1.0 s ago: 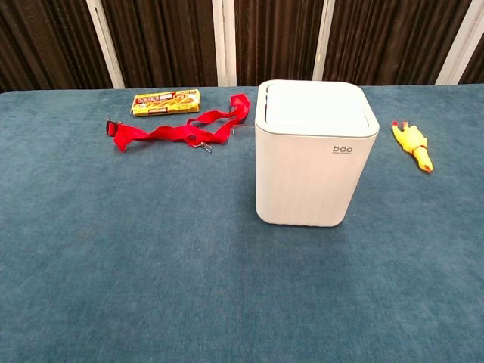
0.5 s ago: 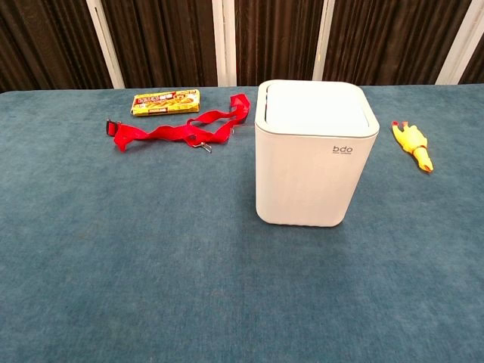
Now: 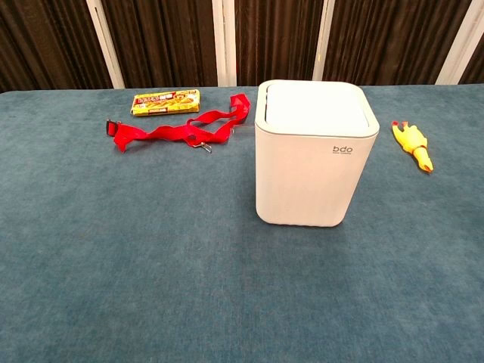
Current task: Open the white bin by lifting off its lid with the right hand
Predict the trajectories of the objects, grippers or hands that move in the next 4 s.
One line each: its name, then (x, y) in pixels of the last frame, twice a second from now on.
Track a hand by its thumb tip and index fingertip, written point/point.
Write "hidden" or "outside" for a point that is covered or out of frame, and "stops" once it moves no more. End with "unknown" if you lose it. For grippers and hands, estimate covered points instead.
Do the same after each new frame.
white bin with hinged lid: (312, 150) (312, 150) (312, 150) (312, 150) (312, 150) (312, 150) (307, 125) (311, 121) (311, 122)
right robot hand: outside (482, 118)/(426, 82) (459, 117)/(389, 84) (425, 126)/(356, 96) (404, 144)/(338, 117) (399, 149)/(334, 123) (457, 131)/(410, 87) outside outside

